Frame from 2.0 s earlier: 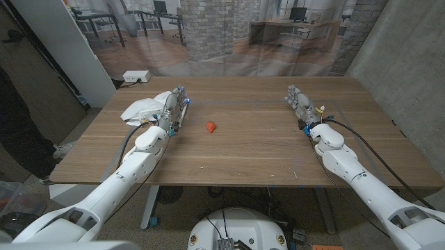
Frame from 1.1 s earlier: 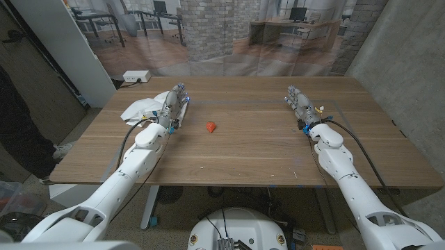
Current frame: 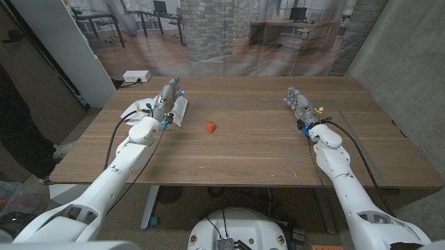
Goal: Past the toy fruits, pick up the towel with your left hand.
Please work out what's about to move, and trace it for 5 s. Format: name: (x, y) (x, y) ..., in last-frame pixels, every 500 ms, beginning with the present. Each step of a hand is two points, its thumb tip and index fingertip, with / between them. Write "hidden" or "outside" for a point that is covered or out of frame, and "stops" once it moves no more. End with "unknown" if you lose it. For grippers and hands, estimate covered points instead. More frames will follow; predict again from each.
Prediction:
left robot hand: (183, 92)/(178, 78) (179, 89)/(176, 74) (175, 85)/(174, 69) (171, 81)/(172, 65) (166, 76)/(169, 63) (162, 73)/(167, 62) (158, 73)/(166, 61) (154, 72)/(164, 61) (153, 71)/(166, 62) (160, 67)/(167, 63) (166, 68)/(164, 59)

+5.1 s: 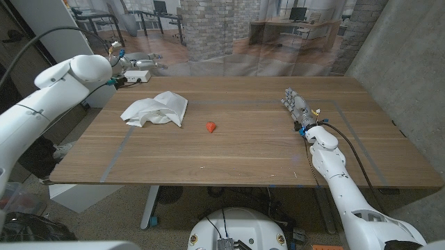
left robot hand: (168, 68)/(163, 58) (166, 74)/(162, 60) (164, 79)/(162, 63) (160, 85)/(160, 67) (156, 89)/(158, 70) (154, 92)/(159, 73) (154, 94)/(159, 75) (154, 98)/(160, 78) (153, 101)/(159, 81) (152, 104)/(158, 85) (152, 106)/(158, 88)

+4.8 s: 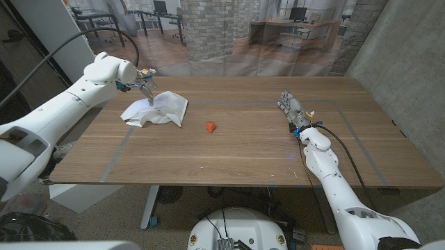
left robot hand: (152, 106)/(157, 87) (153, 108)/(159, 90) (154, 110)/(159, 93) (154, 112)/(159, 95) (153, 112)/(157, 98) (152, 111)/(157, 98) (152, 108)/(156, 99) (151, 105)/(156, 98) (151, 100)/(156, 94) (150, 94)/(156, 89) (150, 89)/(156, 83)

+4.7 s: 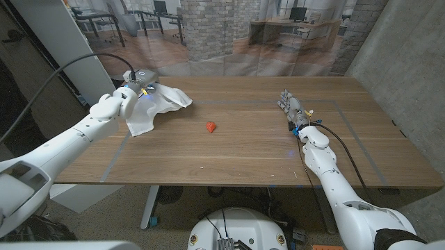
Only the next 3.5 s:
white towel: (154, 105) (156, 101) (158, 97) (159, 92) (160, 87) (161, 83) (162, 75) (163, 70)
left robot hand: (150, 92)/(156, 87) (151, 87)/(157, 81) (151, 81)/(157, 75) (151, 75)/(157, 69) (151, 70)/(157, 63) (150, 64)/(156, 57) (149, 56)/(156, 49) (148, 51)/(155, 43)

